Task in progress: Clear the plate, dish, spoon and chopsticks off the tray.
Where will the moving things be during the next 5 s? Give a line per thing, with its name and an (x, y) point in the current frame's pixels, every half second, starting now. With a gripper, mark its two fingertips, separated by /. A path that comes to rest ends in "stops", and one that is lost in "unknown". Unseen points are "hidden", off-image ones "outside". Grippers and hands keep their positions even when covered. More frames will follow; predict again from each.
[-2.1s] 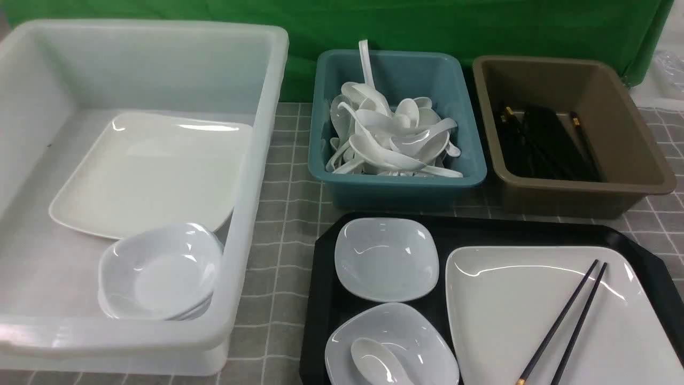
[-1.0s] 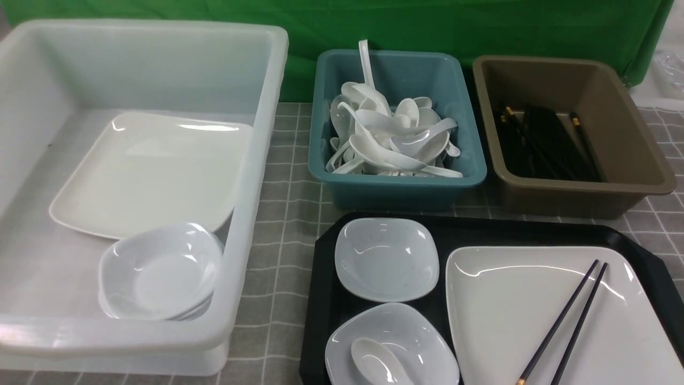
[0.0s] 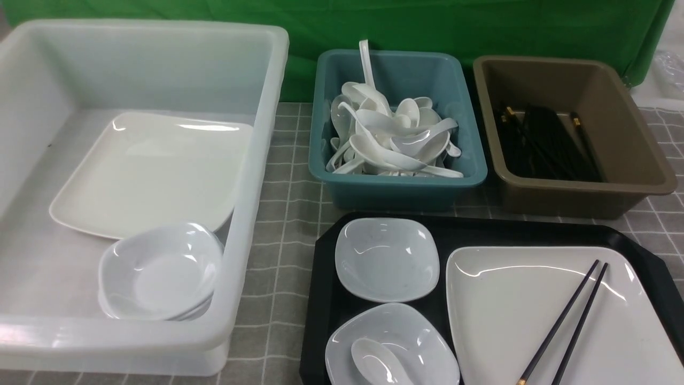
pair of black chopsticks: (568, 325) (568, 325) (568, 325) (568, 325) (568, 326) (570, 329) (576, 317) (586, 244) (593, 103) (565, 130) (554, 142)
robot's left gripper: outside outside outside (125, 229)/(125, 229) (218, 283)/(218, 283) (250, 272)/(250, 272) (256, 264)/(256, 264) (324, 199)/(324, 199) (416, 146)/(416, 146) (420, 169)/(420, 169) (390, 203)/(390, 203)
robot's right gripper: outside outside (660, 271)/(681, 275) (550, 296)/(603, 300) (547, 315)/(602, 325) (564, 328)/(570, 329) (565, 302)/(571, 303) (575, 197)/(581, 199) (601, 67)/(606, 70) (568, 84)/(582, 93) (593, 76)/(598, 77)

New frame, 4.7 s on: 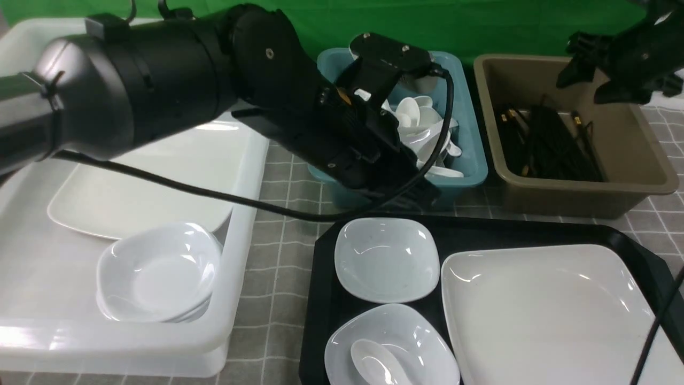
white soup spoon: (386, 369) (386, 369) (386, 369) (385, 370) (383, 370) (393, 348) (413, 223) (392, 86) (385, 78) (398, 97) (415, 117)
robot's left gripper: (416, 192)/(417, 193) (377, 209)/(377, 209) (440, 362)/(440, 364) (433, 368)/outside (432, 363)/outside (435, 380)/(436, 383) (440, 241)/(441, 243) (417, 38)/(419, 38) (406, 72)/(408, 73) (386, 65)/(411, 75) (374, 240)/(374, 240)
robot's right gripper: (561, 81)/(594, 97) (555, 121)/(557, 120) (613, 230)/(619, 229) (632, 231)/(643, 230) (630, 223)/(643, 222) (629, 223)/(643, 221) (625, 211)/(640, 210) (606, 164)/(622, 164) (553, 63)/(568, 59) (532, 73)/(547, 66) (526, 123)/(537, 119)

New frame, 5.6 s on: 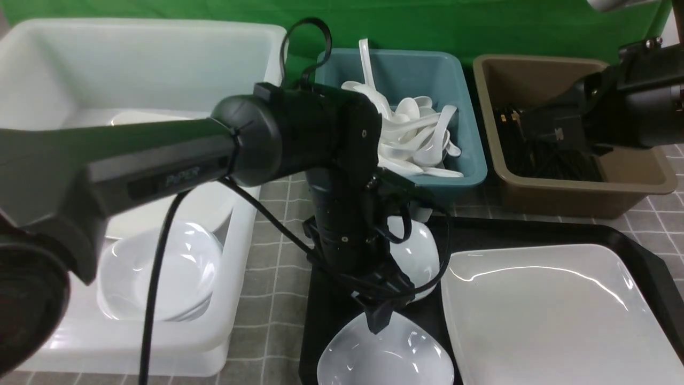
small white dish: (385, 361) (395, 346) (406, 330) (314, 267) (153, 172) (138, 238) (149, 267) (159, 268) stops
robot's left gripper: (350, 296)/(380, 322) (350, 326)/(369, 342) (365, 322)/(368, 324) (352, 217)/(354, 218) (101, 143)/(103, 143) (83, 251)/(90, 250) (13, 162)/(55, 157) (341, 195)/(342, 195) (341, 224)/(370, 239) (345, 236)/(378, 254) (350, 253)/(378, 268)
robot's right gripper: (527, 121)/(538, 117) (530, 176)/(537, 173) (535, 197)/(542, 194) (566, 176)/(573, 172) (377, 197)/(382, 189) (345, 201)/(353, 193) (515, 144)/(526, 135) (631, 179)/(645, 172) (636, 189)/(652, 180) stops

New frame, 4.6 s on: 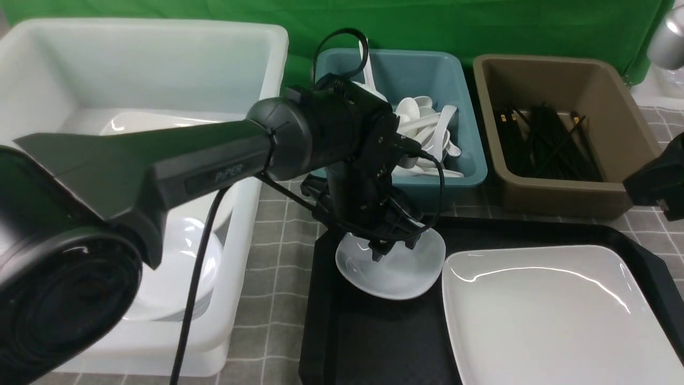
small white dish: (390, 257) (393, 271) (393, 278) (356, 236) (192, 206) (145, 223) (158, 258) (158, 267) hidden hidden (158, 267)
large white square plate: (557, 327) (558, 328) (562, 333) (562, 333) (562, 333) (562, 333) (562, 333) (562, 333) (562, 333) (562, 333) (544, 321)
robot's left gripper: (348, 237)/(380, 254) (350, 255)/(376, 269) (352, 255)/(361, 260) (348, 174)/(351, 175) (117, 90)/(120, 90) (100, 234)/(104, 232) (29, 237)/(76, 227) (325, 125)/(326, 125) (456, 232)/(484, 244) (447, 258)/(482, 275) (459, 265)/(474, 272)
robot's right gripper: (636, 188)/(653, 178) (635, 185)/(653, 175) (634, 181)/(652, 171) (607, 175)/(623, 164) (368, 119)/(381, 106) (287, 153)/(301, 140) (462, 93)/(475, 81) outside outside outside outside

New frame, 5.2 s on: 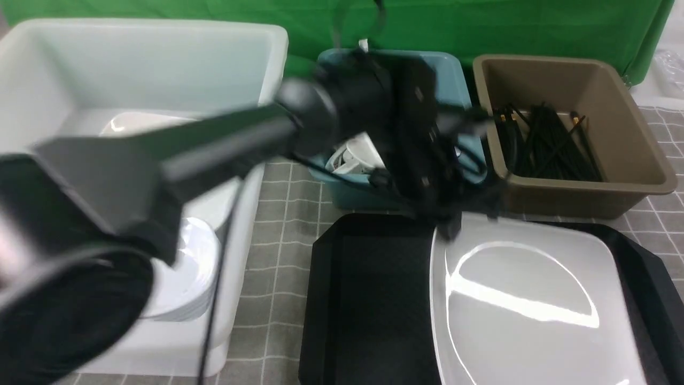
large white square plate: (532, 313) (507, 267) (398, 91) (171, 16) (103, 79) (139, 141) (139, 156) (149, 161) (159, 165) (165, 169) (165, 168)
robot's left gripper: (447, 231)/(454, 234) (448, 146)/(451, 147) outside outside outside (28, 128)/(30, 126) (29, 156)/(36, 151) (45, 184)/(70, 167) (57, 193)/(83, 176) (27, 169)/(57, 154) (114, 91)/(114, 91)
robot's right gripper: outside outside outside (462, 9)/(464, 8) (307, 80)/(310, 78) (299, 73)/(303, 70) (297, 70)/(301, 66) (295, 68)/(300, 64) (290, 68)/(297, 65) (290, 69)/(296, 65) outside

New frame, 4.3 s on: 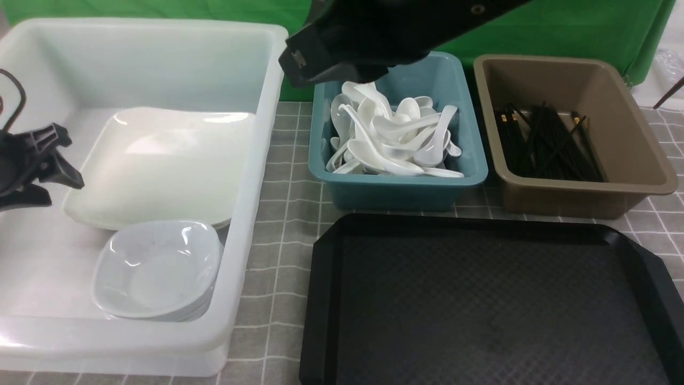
robot's left gripper: (50, 194)/(77, 178) (55, 124)/(69, 120) (163, 83)/(163, 83) (122, 251)/(122, 251) (96, 277)/(96, 277) (76, 251)/(76, 251) (39, 250)/(40, 250) outside stops
robot's right gripper: (289, 68)/(296, 65) (295, 43)/(302, 40) outside outside outside outside outside outside outside outside outside

